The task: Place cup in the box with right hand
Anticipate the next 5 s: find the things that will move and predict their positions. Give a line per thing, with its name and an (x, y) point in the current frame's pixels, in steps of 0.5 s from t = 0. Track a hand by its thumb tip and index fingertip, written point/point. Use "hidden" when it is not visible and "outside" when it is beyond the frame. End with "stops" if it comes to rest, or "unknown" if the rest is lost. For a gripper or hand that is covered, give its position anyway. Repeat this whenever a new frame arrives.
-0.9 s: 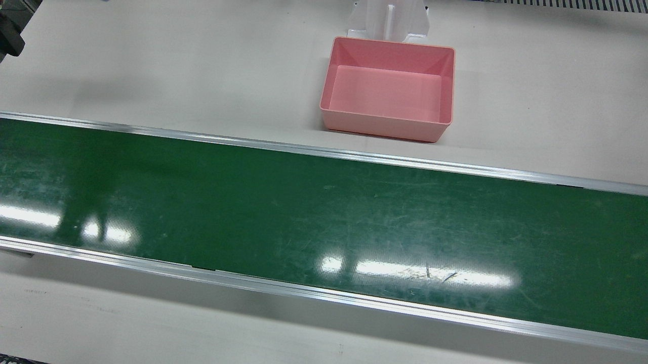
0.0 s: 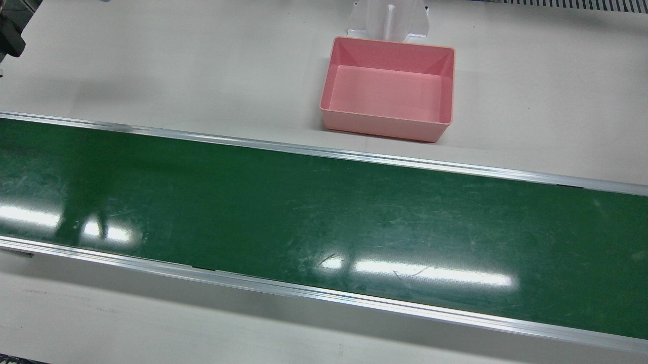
light blue plastic cup: hidden hidden hidden (548, 233) (493, 225) (421, 215) (352, 205) (284, 196) (221, 188) (157, 180) (103, 168)
white five-fingered robot hand: outside outside outside (28, 125)/(0, 205) (36, 123)/(0, 203) (45, 119)/(0, 201) (57, 119)/(6, 201) (69, 119)/(15, 201) (79, 121)/(27, 203) (88, 123)/(39, 204) (92, 123)/(47, 200)

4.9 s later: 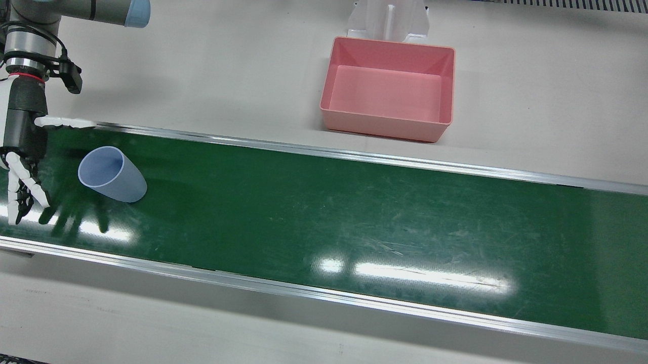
light blue plastic cup: (111, 174) (82, 152) (54, 130) (25, 107) (140, 68) (256, 28) (306, 33) (323, 58) (339, 84) (376, 95) (406, 105)
white five-fingered robot hand: (95, 124)/(48, 205) (84, 118)/(47, 185) (73, 112)/(46, 164) (62, 106)/(46, 144) (167, 62)/(167, 99) (274, 17)/(291, 53) (317, 2)/(343, 39) (330, 1)/(362, 39) (343, 0)/(380, 39) (279, 21)/(307, 48) (226, 37)/(247, 56)

